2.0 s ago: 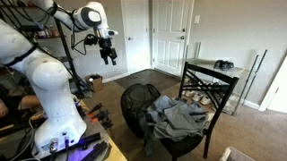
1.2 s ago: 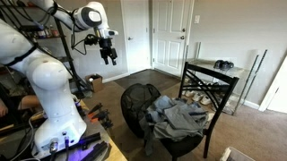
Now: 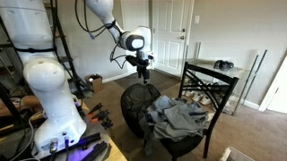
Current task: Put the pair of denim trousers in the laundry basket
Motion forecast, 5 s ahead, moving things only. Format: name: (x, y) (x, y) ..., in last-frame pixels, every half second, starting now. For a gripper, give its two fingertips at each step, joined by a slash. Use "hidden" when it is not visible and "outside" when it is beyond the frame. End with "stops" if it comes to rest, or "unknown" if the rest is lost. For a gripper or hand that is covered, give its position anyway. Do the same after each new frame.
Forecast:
gripper: (145, 83)/(140, 78) (159, 90)/(154, 85) (162, 93)/(157, 88) (162, 93)/(157, 88) (163, 95)/(159, 89) (166, 103)/(163, 97) (169, 108)/(166, 102) (167, 107)/(163, 100) (161, 102)/(157, 95) (164, 105)/(158, 100) (165, 105)/(159, 100)

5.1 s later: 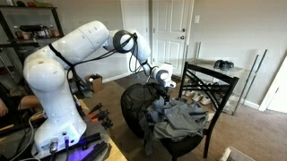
blue denim trousers: (174, 113) (174, 113) (174, 113) (174, 113) (174, 114) (174, 113) (173, 111) (172, 109) (171, 105) (171, 100) (169, 97)
gripper: (165, 105)/(159, 100) (163, 106)/(157, 101) (160, 108)/(154, 104) (163, 109)/(157, 106) (162, 109)/(160, 107) (163, 107)/(162, 107) (164, 103)/(164, 102) (165, 98)/(164, 97) (165, 92)/(165, 91) (163, 83)/(162, 83) (157, 73)/(156, 73)

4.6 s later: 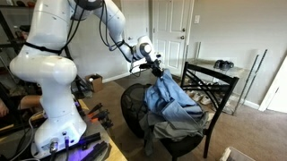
blue denim trousers: (170, 99) (169, 97) (167, 94) (166, 89) (164, 83) (160, 74) (155, 64) (148, 56) (141, 48) (134, 40) (138, 41)
gripper: (162, 81)/(161, 81) (156, 71)/(155, 72) (155, 71)/(155, 71) (156, 71)/(155, 72) (157, 52)/(157, 53) (151, 27)/(150, 28) (147, 15)/(147, 16) outside outside outside outside

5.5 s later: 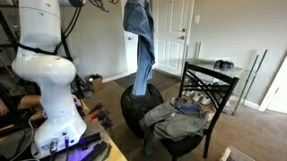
blue denim trousers: (141, 41) (148, 46) (147, 46) (145, 47) (142, 46) (137, 43) (138, 49) (140, 56) (139, 64) (137, 74) (138, 91)
gripper: outside outside (149, 3)/(148, 5) outside outside outside outside (136, 8)/(136, 10) (135, 17)/(135, 18) (132, 27)/(132, 28) (131, 34)/(131, 35)

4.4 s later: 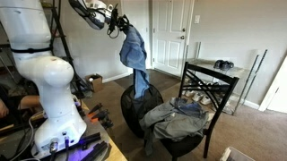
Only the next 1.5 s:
blue denim trousers: (137, 71) (138, 87) (139, 104) (140, 118)
gripper: (133, 26)/(132, 27) (131, 32)/(131, 33) (132, 38)/(131, 39) (133, 38)/(131, 41)

